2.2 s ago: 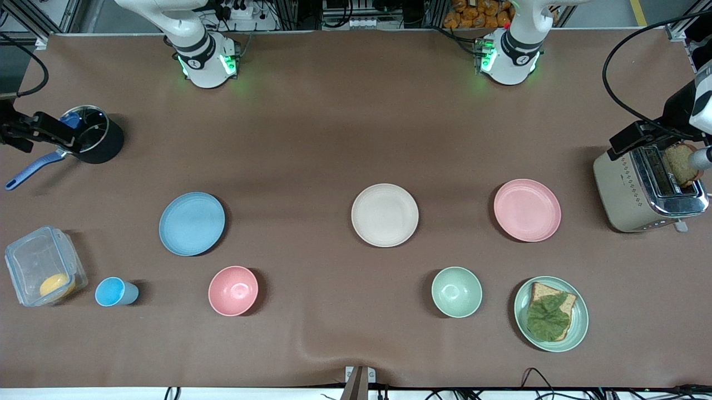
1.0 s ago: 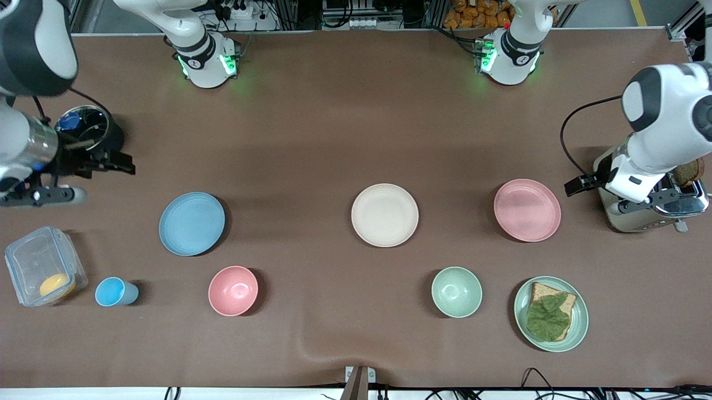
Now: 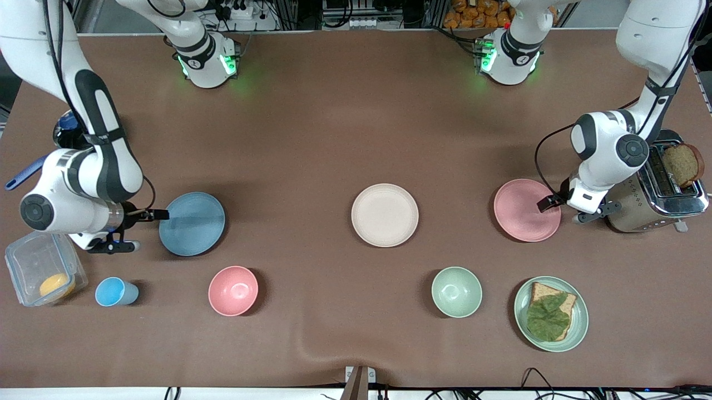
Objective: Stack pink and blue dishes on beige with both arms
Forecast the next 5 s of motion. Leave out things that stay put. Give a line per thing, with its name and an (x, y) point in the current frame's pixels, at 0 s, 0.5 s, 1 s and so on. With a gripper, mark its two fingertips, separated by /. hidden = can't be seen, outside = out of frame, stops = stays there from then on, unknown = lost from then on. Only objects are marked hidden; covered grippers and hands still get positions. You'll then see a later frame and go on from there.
pink plate: (527, 210) (528, 213) (523, 221) (500, 225) (473, 228) (446, 230) (438, 229) (429, 230) (427, 229) (416, 224) (405, 218)
robot's left gripper: (542, 211)/(566, 202) (549, 212)/(558, 208) (553, 215)/(557, 214) (519, 215)/(521, 214) (500, 215)/(501, 214) (472, 212)/(473, 211) (465, 211)/(466, 210) (456, 212)/(457, 211) (455, 212)/(456, 211) (450, 211)/(452, 210) (434, 202)/(435, 201)
robot's right gripper: (139, 217)/(167, 216) (150, 219)/(177, 219) (159, 221)/(176, 219) (165, 222)/(167, 222) (160, 226)/(162, 226) (145, 230)/(147, 229) (155, 233)/(157, 233) (163, 231)/(164, 230) stops

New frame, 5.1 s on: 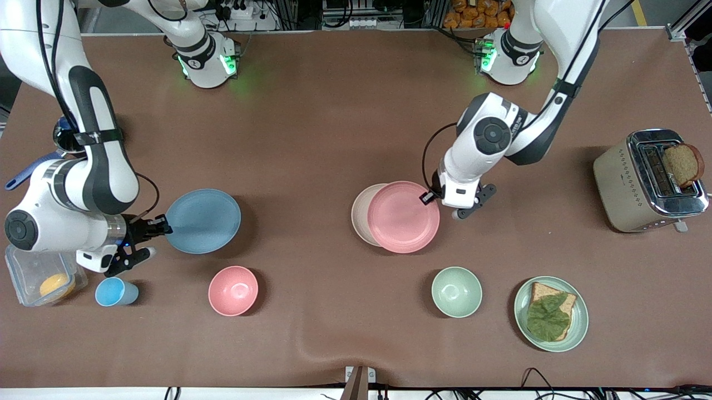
pink plate: (403, 217) (391, 206) (387, 206) (385, 207) (384, 208) (385, 212) (385, 213) (385, 213) (385, 213) (385, 213) hidden
blue plate: (202, 221) (202, 221) (202, 221) (202, 221) (202, 221) (202, 221) (209, 221) (251, 216) (311, 210) (354, 209) (365, 210)
robot's left gripper: (429, 199)/(430, 198) (415, 188)/(417, 187) (411, 189)/(412, 188) (408, 189)/(409, 189) (408, 190)/(409, 189) (401, 198)/(413, 187) (423, 212)/(444, 193) (459, 210)/(484, 189) (577, 213)/(613, 193) (638, 196)/(680, 180) (653, 172)/(698, 159)
robot's right gripper: (168, 230)/(170, 230) (168, 230)/(170, 230) (169, 230)/(170, 230) (169, 230)/(170, 230) (169, 230)/(170, 230) (168, 230)/(170, 230) (173, 230)/(174, 229) (211, 223)/(212, 223) (278, 204)/(280, 204) (331, 195)/(333, 195) (349, 194)/(350, 195)

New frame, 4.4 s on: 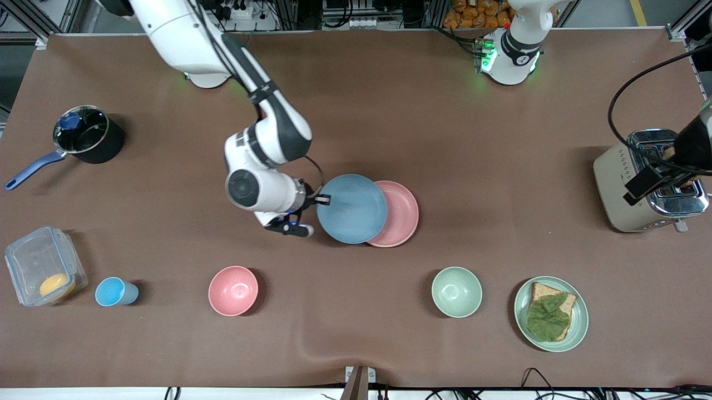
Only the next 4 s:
blue plate: (352, 209) (362, 210) (373, 211) (384, 212) stops
robot's left gripper: (631, 201)/(671, 184) (650, 175)/(695, 161) (648, 172)/(692, 160) (648, 169)/(693, 157) (647, 164)/(691, 152) (646, 162)/(690, 151) (648, 161)/(693, 150) (643, 158)/(688, 146) (629, 156)/(671, 145)
robot's right gripper: (321, 198)/(323, 198) (342, 194)/(344, 194) (355, 195)/(358, 196) (331, 199)/(354, 206) (220, 223)/(251, 222) (131, 216)/(163, 210) (59, 161)/(100, 158) (46, 138)/(87, 141) (45, 137)/(87, 141)

